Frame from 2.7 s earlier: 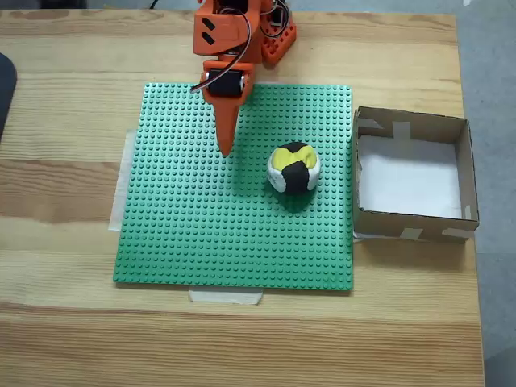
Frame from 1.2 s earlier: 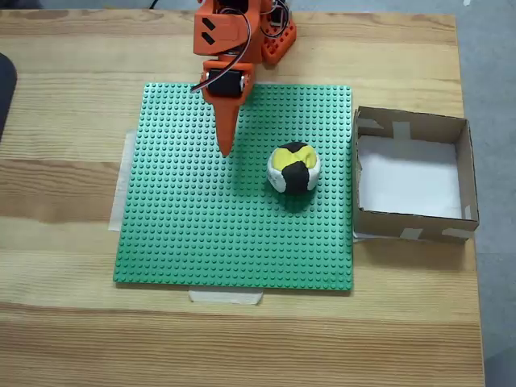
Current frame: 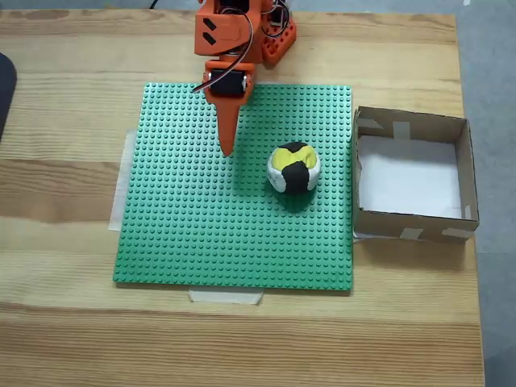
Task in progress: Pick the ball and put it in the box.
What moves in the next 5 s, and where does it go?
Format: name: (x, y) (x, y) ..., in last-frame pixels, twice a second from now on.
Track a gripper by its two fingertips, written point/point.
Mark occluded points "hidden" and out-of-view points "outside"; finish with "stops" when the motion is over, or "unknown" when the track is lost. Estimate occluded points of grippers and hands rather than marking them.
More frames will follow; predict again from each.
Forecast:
orange robot gripper: (227, 156)/(227, 153) (225, 153)/(225, 150) (223, 150)/(223, 147) (226, 147)/(227, 145) (254, 146)/(254, 143) (282, 145)/(280, 141) (296, 169)/(288, 141) (303, 181)/(291, 143) (303, 186)/(291, 144) (302, 189)/(290, 145) (301, 191)/(289, 146)

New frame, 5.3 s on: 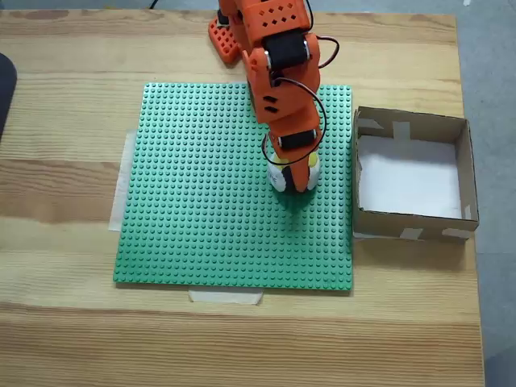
yellow, black and white ball: (293, 168) (292, 166) (296, 164) (304, 163) (331, 154) (376, 142) (401, 146) (417, 155) (418, 161) (418, 166) (418, 173)
orange robot gripper: (301, 191)/(289, 147) (297, 177)/(288, 147) (299, 169)/(292, 146) (307, 165)/(298, 145) (334, 154)/(323, 137) (379, 141)/(364, 126) (405, 145)/(389, 131) (421, 154)/(405, 140) (423, 159)/(406, 145) (426, 162)/(410, 149) (435, 161)/(416, 149)

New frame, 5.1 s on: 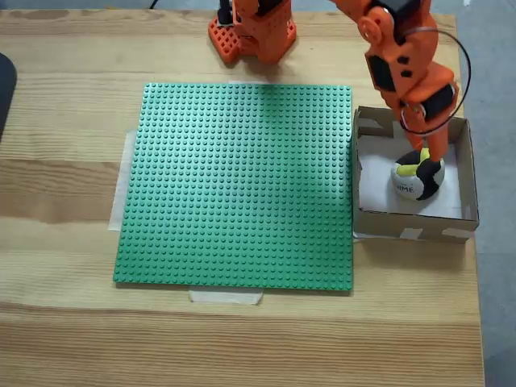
orange robot gripper: (436, 160)/(417, 149) (380, 136)/(377, 135) (289, 133)/(288, 131) (247, 135)/(247, 132) (236, 143)/(236, 140) (234, 147)/(234, 145) (236, 150)/(236, 147) (236, 150)/(236, 148) (234, 151)/(235, 148) stops

